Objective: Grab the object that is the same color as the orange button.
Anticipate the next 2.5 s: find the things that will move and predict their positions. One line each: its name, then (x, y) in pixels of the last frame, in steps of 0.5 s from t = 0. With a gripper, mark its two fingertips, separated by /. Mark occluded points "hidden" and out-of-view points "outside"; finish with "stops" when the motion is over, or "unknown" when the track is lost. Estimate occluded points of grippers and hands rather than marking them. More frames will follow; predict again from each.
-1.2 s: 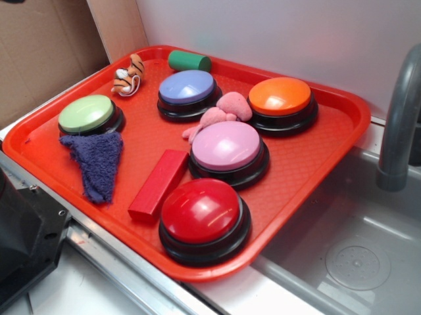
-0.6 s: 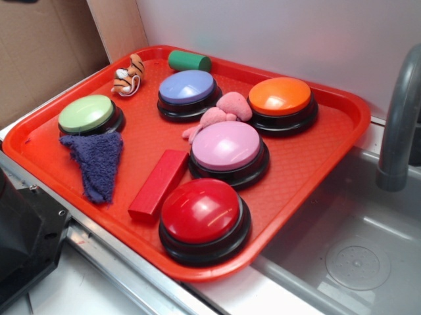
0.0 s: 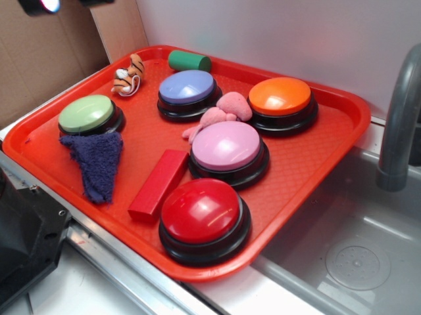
orange striped tiger plush: (128, 75) (128, 75) (128, 75) (127, 76) (126, 76) (107, 34)
robot's right gripper: (57, 14)/(102, 6) (93, 45)/(134, 35) (107, 70)/(144, 60) (116, 88)/(151, 81) (124, 82)/(150, 77) (105, 30)/(133, 24)

